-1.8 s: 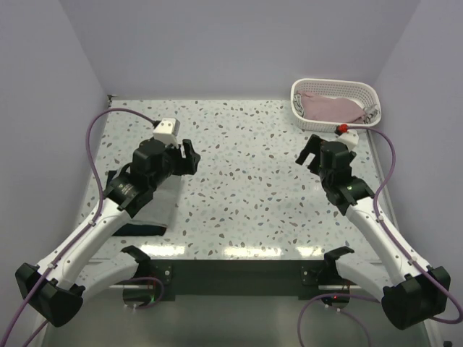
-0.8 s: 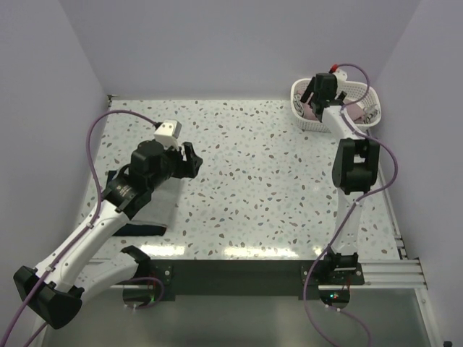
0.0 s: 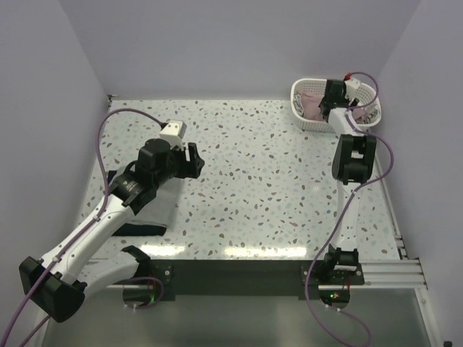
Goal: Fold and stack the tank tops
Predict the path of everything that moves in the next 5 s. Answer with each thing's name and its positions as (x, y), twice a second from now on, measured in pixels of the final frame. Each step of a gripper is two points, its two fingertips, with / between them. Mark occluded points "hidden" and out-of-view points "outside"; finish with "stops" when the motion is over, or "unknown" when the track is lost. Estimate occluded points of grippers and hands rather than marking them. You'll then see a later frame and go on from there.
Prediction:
pink tank top: (333, 108) (331, 105) (329, 102) (325, 98) (299, 106) (272, 160) (263, 197) stops
robot's left gripper: (185, 159)/(204, 162) (186, 161)/(204, 163) (186, 160)/(205, 163) (187, 163)/(205, 166) (185, 160)/(203, 163) (189, 179)/(204, 178) (208, 228)/(219, 229) (212, 225)/(223, 224) (217, 223)/(226, 223) (218, 220)/(218, 220) (208, 208)/(208, 208)
robot's right gripper: (330, 106)/(345, 114) (339, 109)/(339, 109) (341, 96)/(341, 96) (341, 66)/(341, 66) (324, 21)/(324, 21) (289, 153)/(306, 160) (301, 191)/(317, 199) (306, 197)/(322, 205) (310, 197)/(327, 206) (314, 199)/(327, 207) (315, 204)/(322, 208)

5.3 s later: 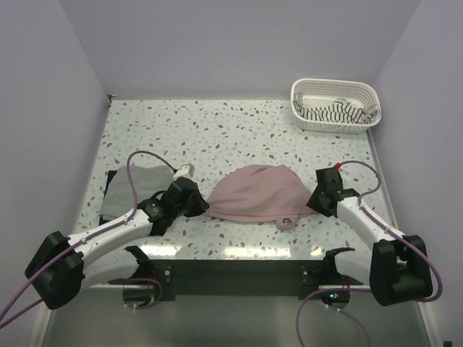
pink tank top: (260, 194) (259, 194) (260, 160) (255, 139) (253, 144) (244, 113) (242, 92) (248, 154) (250, 172) stops
robot's left gripper: (207, 205)/(207, 205) (207, 202)/(207, 202) (198, 130)/(198, 130) (165, 94)/(165, 94) (178, 70)/(178, 70) (195, 25)/(195, 25) (185, 102)/(185, 102) (199, 215)/(199, 215) (197, 215)/(197, 215) (192, 222)/(201, 218) (198, 169)/(206, 166)
robot's right gripper: (311, 206)/(319, 209) (311, 209)/(311, 209) (326, 118)/(326, 118) (357, 88)/(357, 88) (344, 67)/(344, 67) (300, 43)/(300, 43) (299, 113)/(299, 113) (304, 204)/(304, 204) (313, 206)/(313, 206) (312, 213)/(320, 219) (274, 204)/(283, 205)

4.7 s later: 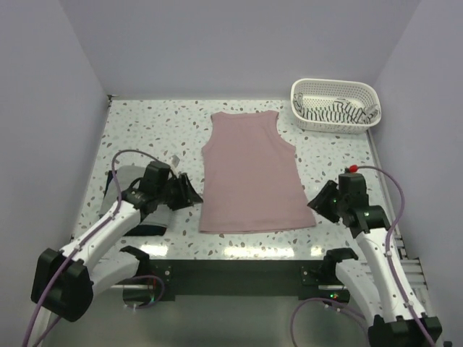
robot's left gripper: (193, 204)/(202, 201) (198, 159)/(205, 156) (200, 154)/(203, 154) (200, 153)/(202, 152) (200, 152)/(202, 152) (200, 152)/(202, 152) (200, 152)/(202, 152) (201, 152)/(202, 152) (195, 158)/(196, 157) (192, 155)/(193, 155) (210, 151)/(211, 151)
robot's right gripper: (308, 205)/(316, 210) (250, 204)/(258, 204) (207, 213)/(213, 212) (186, 225)/(192, 223) (188, 225)/(193, 223) (189, 228)/(195, 225) (191, 229)/(196, 226) (196, 228)/(196, 228) (194, 233)/(194, 233) (198, 223)/(198, 223) (218, 222)/(218, 222)

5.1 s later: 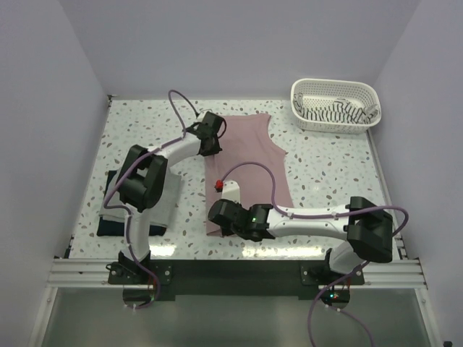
robot's left gripper: (213, 152)/(214, 151) (220, 153)/(221, 153) (225, 151)/(226, 151) (228, 152)/(229, 152) (233, 154)/(234, 154) (236, 159)/(237, 159) (237, 158)/(238, 158) (236, 158)/(240, 158) (234, 157)/(247, 157) (238, 151)/(253, 151) (240, 194)/(250, 195)
robot's right gripper: (223, 223)/(223, 223) (234, 227)/(234, 227) (236, 229)/(236, 229) (238, 231)/(238, 231) (242, 234)/(242, 234) (245, 237)/(245, 237) (239, 237)/(239, 237) (234, 237)/(242, 236) (250, 218)/(263, 218) (285, 191)/(297, 195) (283, 171)/(292, 174)

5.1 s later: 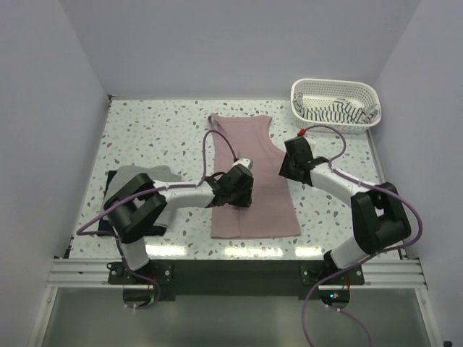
pink tank top: (252, 179) (251, 180) (239, 189) (237, 190) (237, 190) (237, 190) (237, 190) (237, 190) (249, 189) (248, 187) (243, 186)
robot's left gripper: (241, 199)/(250, 201) (238, 205)/(246, 207) (224, 213)/(233, 216) (232, 214)/(243, 218) (256, 237)/(266, 244) (266, 246)/(277, 255) (273, 250)/(280, 256) (275, 251)/(275, 251) (282, 249)/(282, 249) (264, 240)/(264, 240) (244, 240)/(244, 240)
robot's right gripper: (284, 172)/(292, 175) (287, 197)/(296, 200) (283, 193)/(292, 196) (277, 173)/(283, 175) (278, 173)/(283, 175) (280, 171)/(280, 171) (280, 171)/(280, 171) (281, 171)/(281, 171) (293, 169)/(293, 169) (288, 161)/(288, 161) (264, 157)/(264, 157)

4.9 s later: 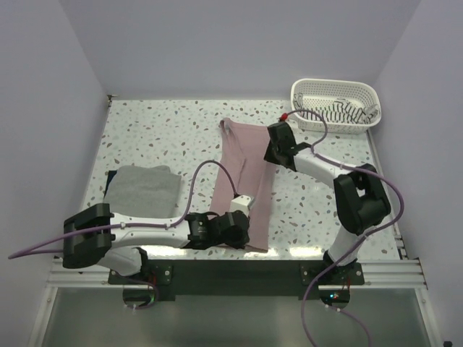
pink tank top: (244, 186) (242, 185) (241, 185) (241, 185) (241, 185) (239, 181) (239, 177) stops
robot's left gripper: (248, 239)/(248, 239) (236, 240)/(236, 240) (232, 242)/(232, 242) (228, 237)/(239, 240) (216, 183)/(225, 183) (210, 161)/(218, 159) (198, 140)/(202, 139) (198, 129)/(200, 128) (208, 119)/(210, 118) (216, 120)/(218, 119) (215, 120)/(217, 119)
robot's right gripper: (269, 156)/(269, 156) (251, 156)/(251, 156) (248, 160)/(248, 160) (242, 154)/(252, 156) (261, 151)/(265, 151) (262, 153)/(264, 153) (253, 142)/(257, 143) (253, 131)/(258, 132) (256, 130)/(261, 130) (265, 124)/(270, 125) (263, 120)/(267, 121)

